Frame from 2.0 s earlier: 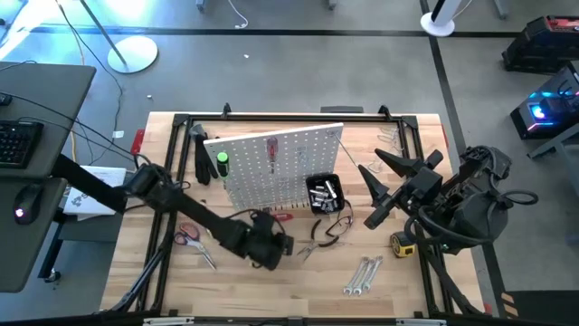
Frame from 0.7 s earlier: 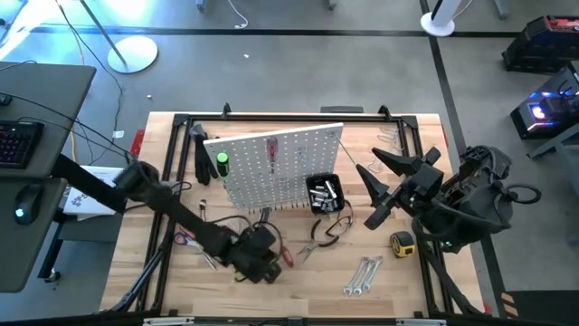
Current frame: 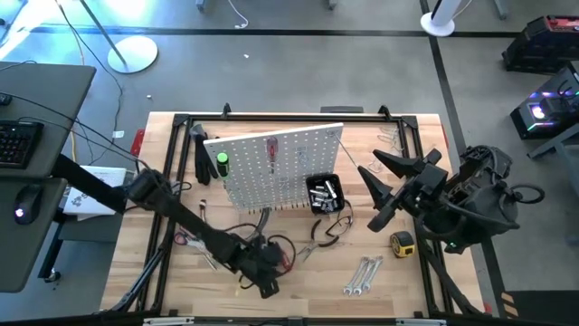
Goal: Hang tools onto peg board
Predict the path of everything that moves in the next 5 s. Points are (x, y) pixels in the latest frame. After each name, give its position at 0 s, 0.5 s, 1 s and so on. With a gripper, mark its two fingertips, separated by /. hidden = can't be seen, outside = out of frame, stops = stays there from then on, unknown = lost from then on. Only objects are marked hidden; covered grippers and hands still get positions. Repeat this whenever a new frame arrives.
red T-handle hex key: (280, 261) (280, 259) (281, 256) (277, 249) (263, 234) (250, 220) (249, 199) (256, 197) (273, 203) (284, 194) (297, 181)
robot's left gripper: (277, 266)/(279, 274) (280, 254)/(284, 268) (281, 255)/(281, 256) (277, 257)/(277, 257) (268, 242)/(268, 242) (257, 233)/(257, 233) (253, 220)/(252, 220) (263, 206)/(263, 206) (280, 213)/(280, 213) (287, 199)/(287, 199) (286, 202)/(286, 202)
robot's right gripper: (359, 166)/(372, 151) (358, 167)/(372, 152) (358, 165)/(372, 151) (358, 165)/(372, 150) (367, 184)/(378, 167) (335, 231)/(336, 210) (285, 217)/(283, 196) (281, 214)/(280, 194) (281, 213)/(278, 194) (279, 208)/(278, 190) (279, 195)/(279, 194)

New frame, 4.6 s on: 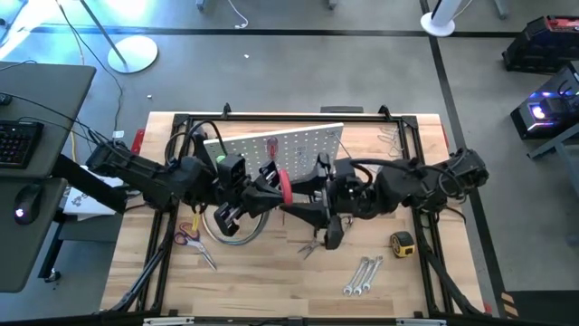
red T-handle hex key: (285, 191) (300, 179) (310, 169) (318, 190) (317, 177) (312, 159) (307, 141) (304, 139) (305, 140) (303, 144) (303, 147)
robot's left gripper: (287, 200)/(287, 200) (286, 202)/(286, 202) (253, 201)/(248, 206) (227, 188)/(225, 194) (227, 184)/(225, 190) stops
robot's right gripper: (279, 205)/(278, 188) (280, 192)/(280, 192) (309, 170)/(309, 170) (314, 192)/(314, 192) (314, 178)/(314, 178) (303, 151)/(303, 151) (304, 137)/(304, 137) (303, 140)/(303, 140) (302, 142)/(302, 142) (302, 145)/(302, 145) (301, 149)/(307, 146)

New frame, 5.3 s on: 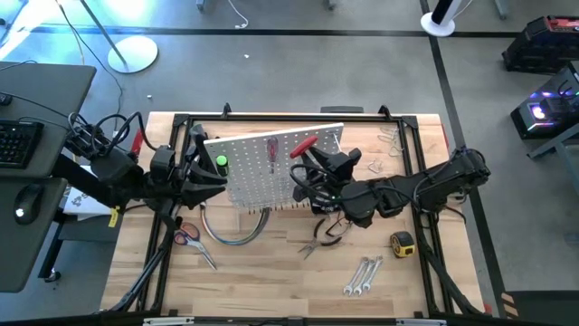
robot's left gripper: (228, 182)/(226, 188) (229, 186)/(227, 192) (229, 187)/(227, 192) (230, 188)/(228, 193) (229, 192)/(227, 197) (229, 192)/(227, 197) (216, 179)/(214, 185) (211, 179)/(208, 184) (208, 184)/(204, 190) (198, 244)/(193, 248) (221, 288)/(218, 293)
robot's right gripper: (301, 150)/(307, 146) (299, 158)/(308, 153) (298, 154)/(307, 150) (299, 158)/(307, 156) (301, 163)/(309, 162) (307, 163)/(315, 161) (305, 166)/(314, 162) (306, 186)/(314, 179) (319, 205)/(326, 196) (327, 209)/(335, 199) (340, 232)/(345, 220)

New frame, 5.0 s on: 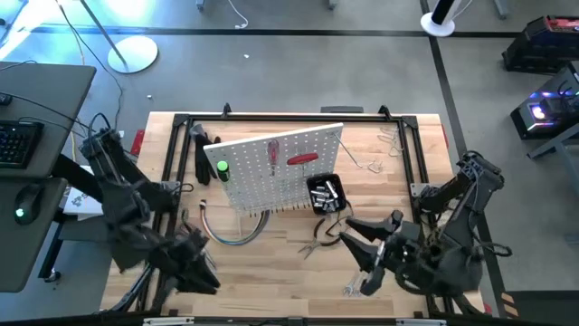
robot's left gripper: (221, 288)/(218, 293) (233, 272)/(233, 277) (234, 271)/(233, 276) (238, 268)/(238, 273) (239, 268)/(239, 272) (239, 267)/(239, 272) (235, 254)/(233, 259) (231, 237)/(229, 241) stops
robot's right gripper: (340, 232)/(345, 220) (327, 284)/(332, 278) (372, 298)/(382, 294) (370, 279)/(379, 279) (367, 267)/(375, 267) (375, 265)/(376, 265) (372, 254)/(372, 254) (368, 259)/(370, 259) (361, 253)/(370, 247) (366, 253)/(372, 247) (366, 253)/(372, 247)

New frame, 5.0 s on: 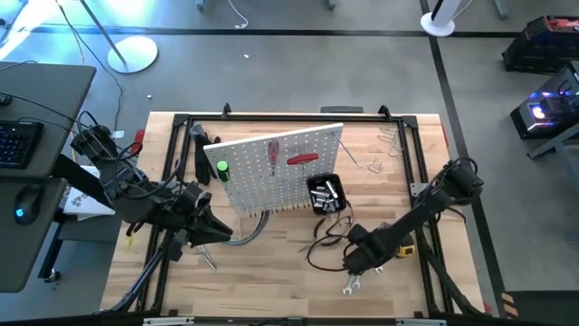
silver wrench: (375, 255) (376, 255) hidden hidden hidden (379, 252) (379, 252) (379, 252) (384, 247) (388, 241) (391, 238)
silver wrench: (359, 271) (359, 265) (357, 262) hidden hidden (348, 253) stops
robot's left gripper: (233, 234)/(232, 238) (233, 234)/(232, 238) (233, 234)/(231, 238) (233, 234)/(231, 239) (233, 234)/(231, 239) (233, 233)/(231, 238) (235, 230)/(233, 234) (237, 227)/(235, 232) (237, 227)/(235, 232) (223, 218)/(218, 223) (223, 209)/(218, 214)
robot's right gripper: (366, 253)/(372, 247) (372, 247)/(372, 247) (370, 244)/(370, 244) (366, 237)/(366, 237) (367, 236)/(367, 236) (377, 228)/(377, 228) (375, 231)/(382, 226) (373, 233)/(381, 227) (375, 231)/(375, 230) (373, 213)/(373, 213) (367, 194)/(367, 194)

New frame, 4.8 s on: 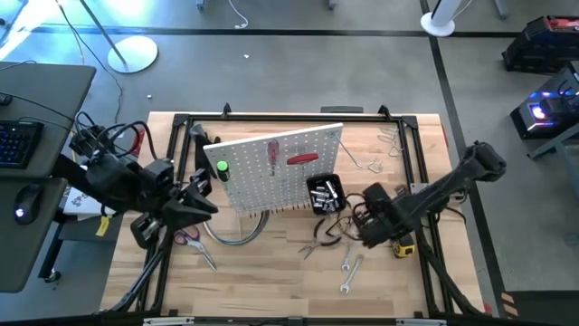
red T-handle hex key: (302, 160) (302, 160) (302, 160) (301, 159) (293, 152) (288, 146) stops
white pegboard: (274, 169) (274, 169) (274, 169) (273, 169) (267, 164) (262, 161) stops
silver wrench: (391, 238) hidden hidden hidden hidden (333, 195) (339, 199) (350, 213) (359, 229) (356, 233) (350, 235)
silver wrench: (348, 253) (348, 253) (348, 253) (348, 253) (348, 253) (348, 253) (349, 254) (349, 256) (346, 267) (344, 273) (344, 273)
safety glasses: (341, 219) (341, 219) (341, 219) (341, 219) (341, 219) (341, 219) (344, 221) (351, 226) (355, 237) stops
black bin of sockets: (326, 194) (326, 194) (326, 194) (325, 192) (319, 183) (315, 176) stops
robot's left gripper: (219, 211)/(213, 216) (232, 201)/(228, 206) (240, 205)/(237, 210) (235, 218)/(233, 222) (222, 205)/(222, 205) (221, 201)/(221, 201) (222, 195)/(222, 195) stops
robot's right gripper: (371, 200)/(371, 200) (365, 192)/(365, 192) (374, 203)/(374, 203) (367, 210)/(367, 210) (353, 195)/(353, 195) (334, 177)/(334, 177) (332, 186)/(332, 186) (358, 212)/(358, 212) (365, 228)/(365, 228) (353, 221)/(353, 221) (344, 226)/(351, 221)

